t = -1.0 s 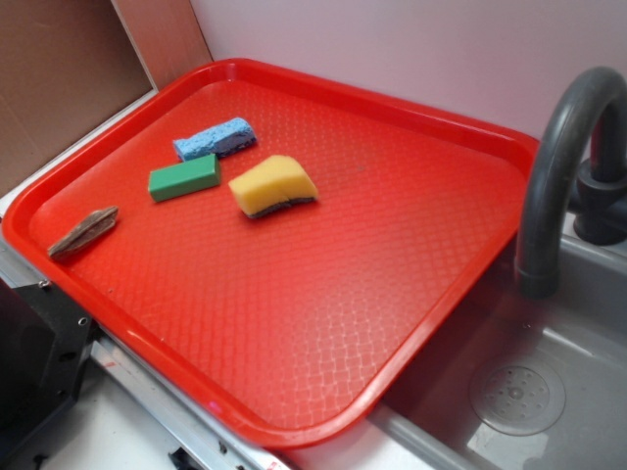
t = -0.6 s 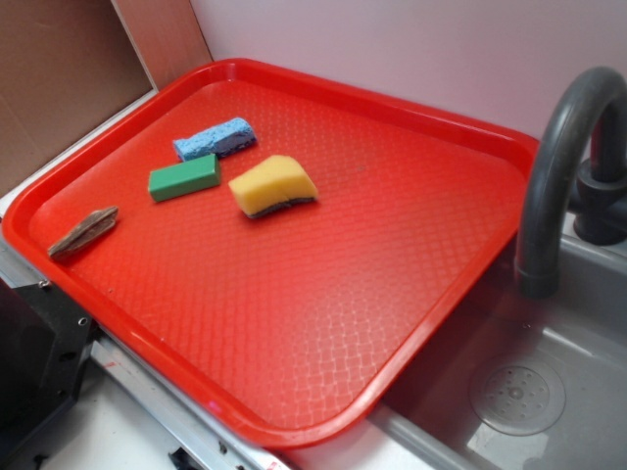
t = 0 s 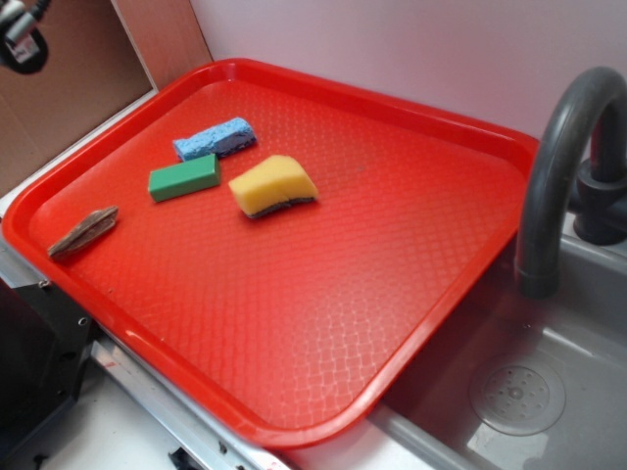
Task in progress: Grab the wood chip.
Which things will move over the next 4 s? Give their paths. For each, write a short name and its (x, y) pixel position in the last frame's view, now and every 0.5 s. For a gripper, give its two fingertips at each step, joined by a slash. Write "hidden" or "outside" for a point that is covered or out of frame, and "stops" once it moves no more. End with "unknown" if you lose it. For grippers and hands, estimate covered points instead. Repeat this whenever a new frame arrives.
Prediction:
brown wood chip: (84, 232) (84, 232) (84, 232) (84, 233) (82, 235) (81, 238) (80, 238) (80, 225) (76, 166)
robot's right gripper: outside/(45, 56) (47, 88)/(87, 108) (81, 127)/(115, 147) (97, 173)/(126, 195) (101, 219)/(128, 247) (100, 235)/(125, 260) (102, 243)/(118, 260) (100, 230)/(117, 244) (103, 161)/(120, 174)

